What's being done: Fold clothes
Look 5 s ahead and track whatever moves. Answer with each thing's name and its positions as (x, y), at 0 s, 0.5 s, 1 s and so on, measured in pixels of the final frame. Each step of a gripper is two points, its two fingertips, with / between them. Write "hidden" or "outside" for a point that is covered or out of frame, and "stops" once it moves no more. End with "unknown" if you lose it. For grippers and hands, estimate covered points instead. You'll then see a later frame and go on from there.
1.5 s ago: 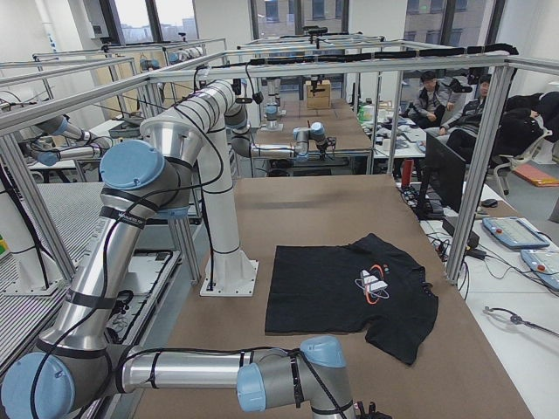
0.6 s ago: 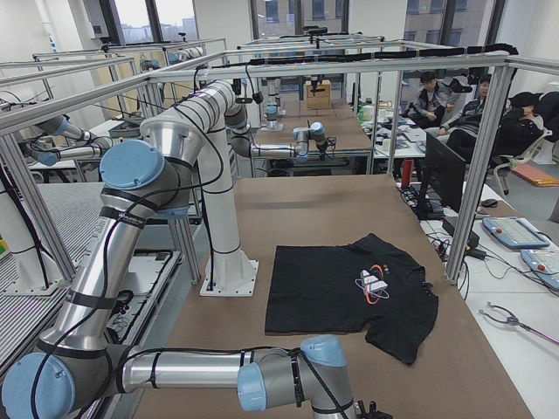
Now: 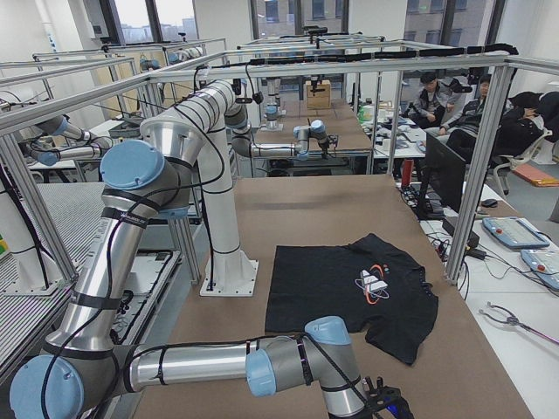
left gripper: (323, 159)/(328, 159) (331, 159)/(335, 158) (340, 161)/(343, 159) (347, 172)/(350, 171) (354, 184)/(357, 182) (361, 205)/(364, 203) (367, 231)/(371, 228) (369, 235)/(372, 233) (369, 236)/(372, 234) stops
right gripper: outside outside outside outside (442, 417)/(451, 417) (433, 407)/(441, 404) (420, 391)/(427, 384) stops

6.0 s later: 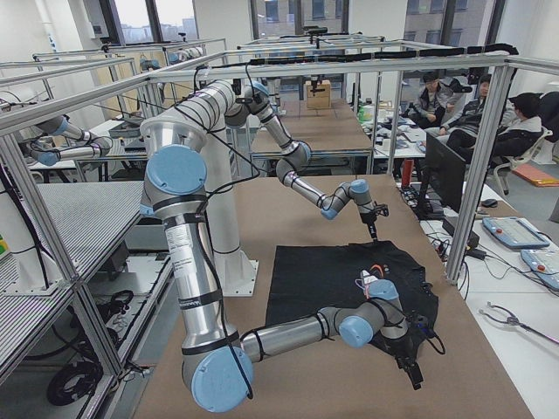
left gripper: (376, 243)/(377, 243) (374, 248)/(376, 248) (373, 254)/(375, 254) (376, 257)/(378, 257) (379, 259)/(382, 258) stops
right gripper: (415, 389)/(422, 381) (415, 390)/(422, 382) (415, 390)/(422, 382) (414, 390)/(421, 382) (414, 387)/(420, 379) (412, 377)/(417, 369) (411, 367)/(414, 358) (410, 368)/(413, 358) (409, 371)/(411, 361) (408, 364)/(411, 358) (408, 356)/(410, 355)

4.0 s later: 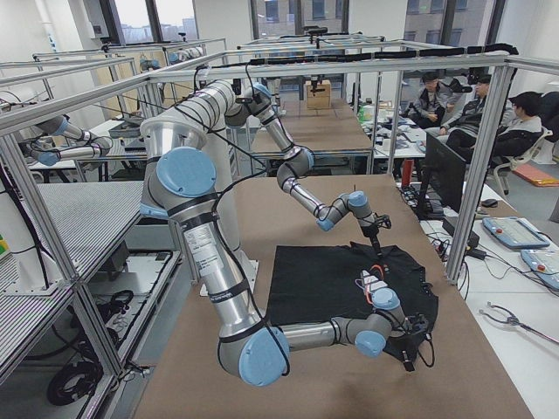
left gripper: (379, 257)/(383, 255) (379, 257)/(383, 255) (379, 257)/(383, 255) (379, 257)/(383, 255) (379, 257)/(383, 255) (379, 257)/(383, 255) (379, 257)/(383, 255) (379, 257)/(382, 255) (377, 256)/(381, 254) (372, 251)/(375, 249) (357, 247)/(361, 245)
right gripper: (409, 371)/(411, 361) (408, 364)/(411, 358) (407, 356)/(410, 354) (400, 341)/(402, 339) (392, 326)/(395, 325) (394, 317)/(397, 316) (399, 310)/(401, 309) (400, 306)/(403, 304) (395, 308)/(398, 304) (390, 307)/(394, 302) (373, 308)/(377, 303)

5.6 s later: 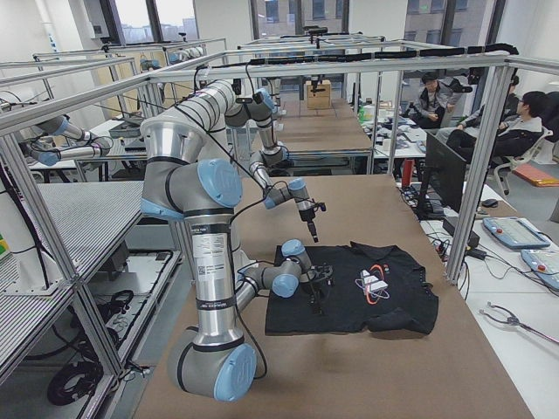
left gripper: (314, 243)/(318, 241) (294, 245)/(298, 242) (275, 246)/(279, 244) stops
right gripper: (317, 317)/(321, 312) (297, 323)/(302, 318) (279, 328)/(284, 323) (279, 328)/(283, 323) (279, 328)/(283, 323) (278, 328)/(283, 323) (272, 332)/(277, 327) (267, 335)/(272, 330) (267, 334)/(271, 332) stops

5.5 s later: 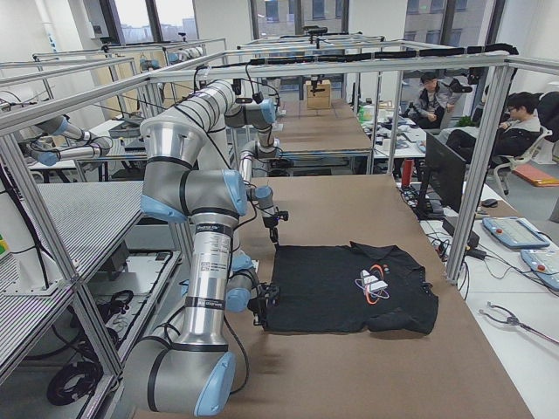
black printed T-shirt: (350, 289) (354, 288) (357, 286) (352, 284) (335, 280) (323, 277) (323, 279) (324, 280) (327, 281) (330, 282) (333, 283)
left gripper: (276, 247)/(278, 247) (289, 237)/(291, 237) (301, 227)/(303, 227) (301, 218)/(302, 218) (278, 209)/(280, 209) (267, 203)/(268, 203) (284, 202)/(286, 202) (301, 202)/(303, 202) (317, 209)/(319, 209) (332, 218)/(334, 218) (348, 227)/(350, 227)
right gripper: (264, 329)/(266, 328) (278, 314)/(280, 313) (291, 300)/(294, 299) (289, 287)/(292, 286) (264, 277)/(266, 276) (248, 271)/(251, 270) (264, 276)/(266, 275) (279, 281)/(281, 280) (298, 288)/(300, 287) (317, 297)/(320, 296) (337, 305)/(339, 304)

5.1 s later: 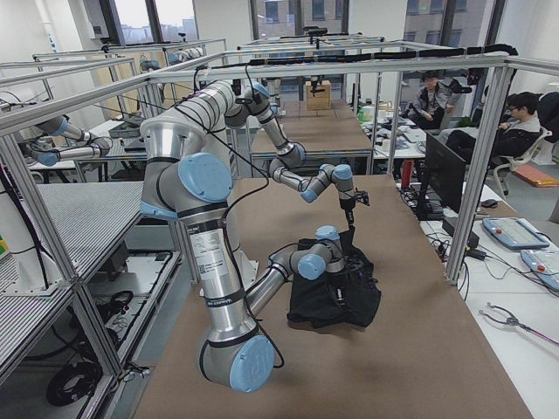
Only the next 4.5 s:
black printed T-shirt: (334, 283) (334, 284) (335, 284) (342, 283) stops
left gripper: (351, 229)/(353, 229) (352, 236)/(354, 236) (354, 241)/(356, 241) (358, 235)/(360, 234) (359, 234)/(362, 232) (351, 232)/(355, 230) (332, 233)/(336, 231) (309, 239)/(314, 236) stops
right gripper: (341, 306)/(343, 306) (348, 315)/(350, 314) (354, 322)/(357, 321) (359, 321)/(362, 320) (363, 321)/(366, 316) (364, 320)/(368, 314) (363, 320)/(367, 314) (361, 320)/(365, 314) stops

